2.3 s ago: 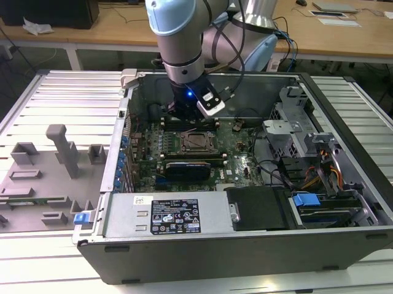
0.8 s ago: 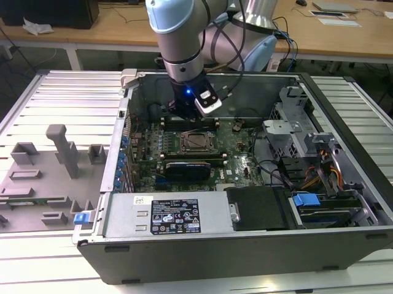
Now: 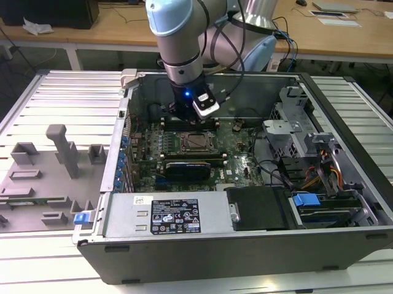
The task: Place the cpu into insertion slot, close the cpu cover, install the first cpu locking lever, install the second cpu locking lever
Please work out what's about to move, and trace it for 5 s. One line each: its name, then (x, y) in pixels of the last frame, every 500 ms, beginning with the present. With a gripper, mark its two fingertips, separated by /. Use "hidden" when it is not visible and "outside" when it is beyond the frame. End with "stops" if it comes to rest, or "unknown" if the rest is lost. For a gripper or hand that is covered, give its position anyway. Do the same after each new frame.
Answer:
gripper: (200, 130)/(200, 130) (200, 131)/(200, 131) (201, 128)/(200, 128) (201, 125)/(201, 125) (201, 125)/(201, 125) (197, 128)/(197, 128) (196, 131)/(196, 131) (195, 135)/(195, 135) (192, 137)/(192, 137) (195, 138)/(195, 138) (198, 139)/(198, 139)

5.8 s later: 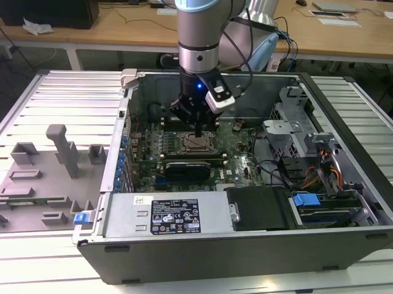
gripper: (199, 135)/(198, 135) (199, 134)/(198, 134) (199, 134)/(198, 134) (199, 134)/(198, 134) (199, 133)/(199, 133) (199, 130)/(199, 130) (200, 134)/(199, 134) (200, 140)/(200, 140) (201, 146)/(201, 146) stops

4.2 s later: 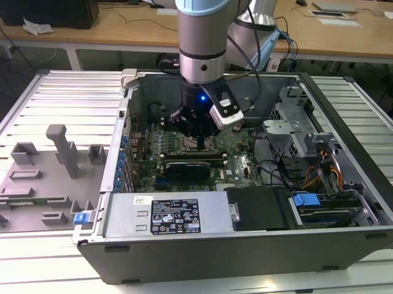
gripper: (201, 147)/(201, 147) (200, 145)/(200, 145) (198, 147)/(197, 147) (195, 149)/(194, 149) (193, 150)/(193, 150) (192, 150)/(192, 150) (190, 150)/(190, 150) (187, 149)/(187, 149) (184, 151)/(184, 151) (181, 150)/(181, 150) (181, 152)/(181, 152)

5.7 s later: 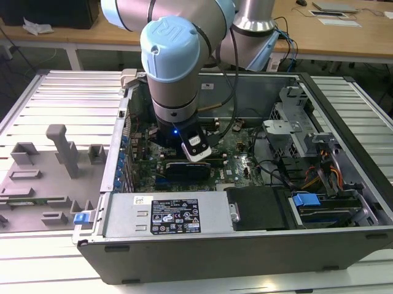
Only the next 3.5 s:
gripper: (180, 153)/(180, 153) (180, 152)/(180, 152) (181, 147)/(180, 147) (182, 145)/(182, 145) (191, 145)/(190, 145) (198, 146)/(198, 146) (197, 142)/(197, 142) (197, 138)/(197, 138)

